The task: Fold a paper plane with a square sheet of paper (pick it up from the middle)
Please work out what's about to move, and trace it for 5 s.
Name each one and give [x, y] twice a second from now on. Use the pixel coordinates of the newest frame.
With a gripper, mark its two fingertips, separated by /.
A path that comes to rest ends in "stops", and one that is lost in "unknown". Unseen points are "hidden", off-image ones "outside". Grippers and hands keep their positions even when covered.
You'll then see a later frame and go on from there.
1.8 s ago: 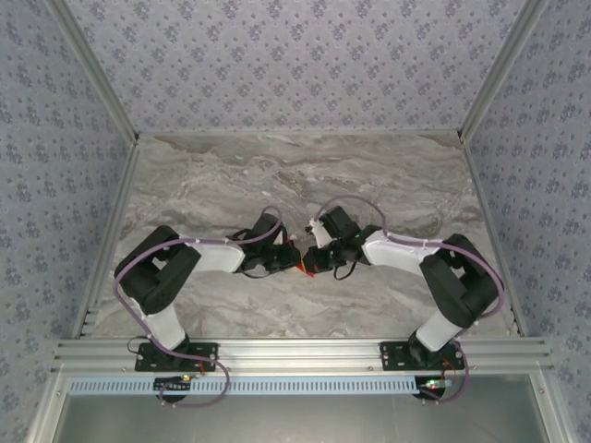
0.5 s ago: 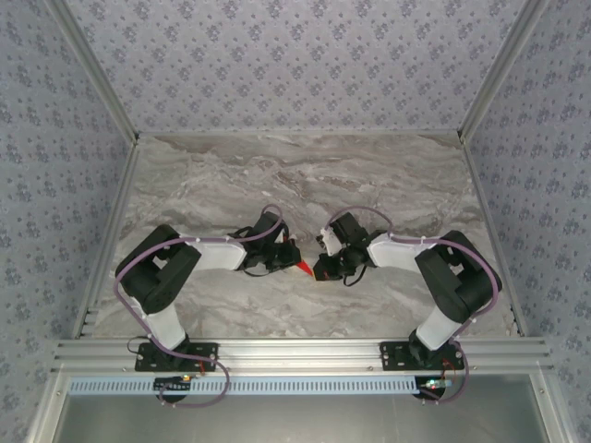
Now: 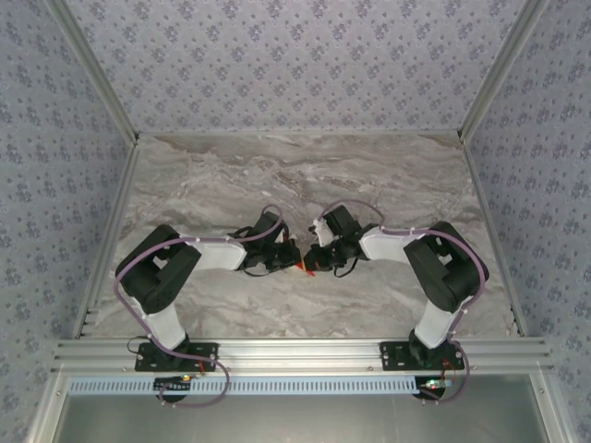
robot's left gripper: [297, 260]/[299, 260] [297, 260]/[298, 260] [297, 260]/[298, 260] [296, 259]/[300, 258] [282, 244]/[288, 243] [278, 247]/[283, 246] [276, 247]/[281, 246] [250, 237]/[254, 235] [258, 233]/[262, 232] [296, 260]/[298, 260] [289, 254]/[290, 253]
robot's right gripper: [304, 268]/[304, 268] [317, 279]/[317, 279] [304, 266]/[304, 266] [306, 271]/[306, 271] stops

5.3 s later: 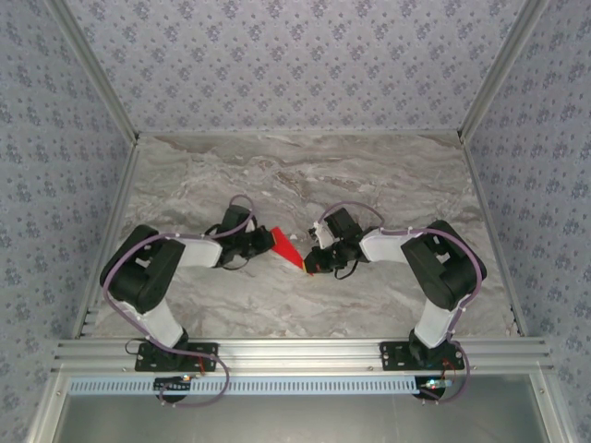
red folded paper plane: [282, 246] [282, 246] [282, 246] [282, 246] [282, 246] [282, 245] [289, 237] [307, 227] [301, 244] stops
robot's left gripper: [271, 242]/[272, 241] [236, 234]/[241, 230] [240, 227]/[267, 218] [268, 237]/[299, 237] [272, 247]/[288, 245] [277, 251]/[281, 250] [286, 225]/[287, 225] [297, 229]/[297, 229] [289, 247]/[289, 247] stops
robot's right gripper: [306, 271]/[306, 271] [305, 271]/[305, 271] [312, 233]/[329, 235] [350, 232]/[374, 239] [349, 235]/[372, 241] [348, 235]/[370, 242] [351, 234]/[374, 241] [354, 228]/[376, 236] [317, 250]/[330, 250] [301, 254]/[310, 253] [300, 258]/[311, 256]

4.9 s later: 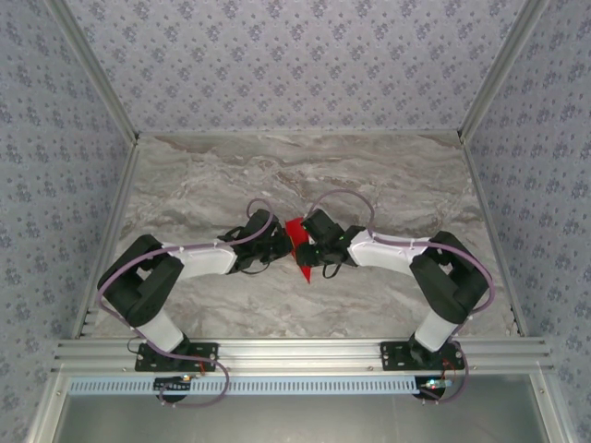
red folded paper plane: [300, 244] [300, 244] [300, 244] [313, 247] [312, 246] [311, 238] [313, 226] [314, 220] [315, 214] stops
robot's left gripper: [290, 245]/[290, 245] [290, 245]/[290, 245] [289, 245]/[291, 245] [252, 238]/[275, 225] [231, 245]/[259, 231] [229, 246]/[258, 232] [228, 249]/[257, 235] [227, 250]/[256, 236] [212, 233]/[243, 219] [155, 217]/[188, 201] [142, 232]/[174, 220]
robot's right gripper: [300, 258]/[311, 256] [299, 256]/[311, 254] [298, 259]/[307, 258] [316, 255]/[318, 254] [316, 254]/[320, 254] [317, 252]/[319, 252] [316, 223]/[318, 223] [315, 223]/[319, 223] [309, 210]/[325, 211] [373, 174]/[408, 180] [414, 209]/[447, 219]

